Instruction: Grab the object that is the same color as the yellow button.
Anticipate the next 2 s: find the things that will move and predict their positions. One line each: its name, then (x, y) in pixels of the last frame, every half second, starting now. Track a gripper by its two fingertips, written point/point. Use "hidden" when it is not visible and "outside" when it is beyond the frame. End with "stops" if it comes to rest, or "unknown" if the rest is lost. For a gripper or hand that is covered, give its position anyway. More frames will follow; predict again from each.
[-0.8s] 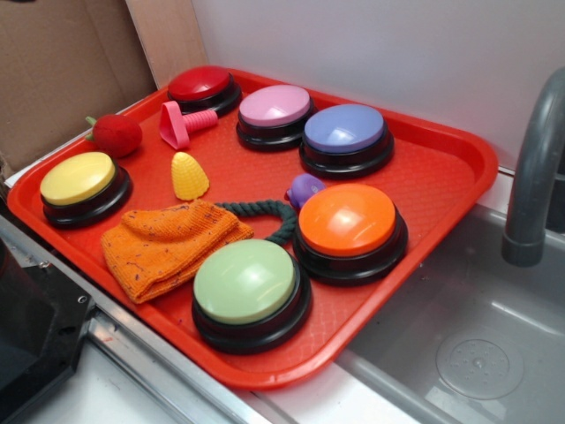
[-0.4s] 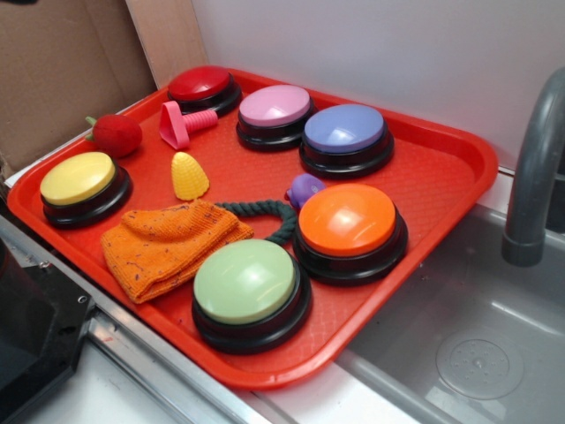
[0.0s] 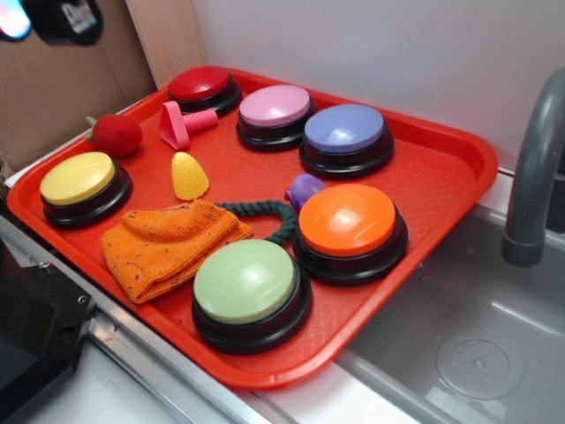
yellow toy corn: (189, 177) (189, 177) (190, 172) (193, 161) (196, 149)
robot's right gripper: (30, 39)/(88, 41) (105, 118)/(178, 114) (163, 180)/(228, 173) (193, 191)/(251, 182) (191, 168)/(235, 162)

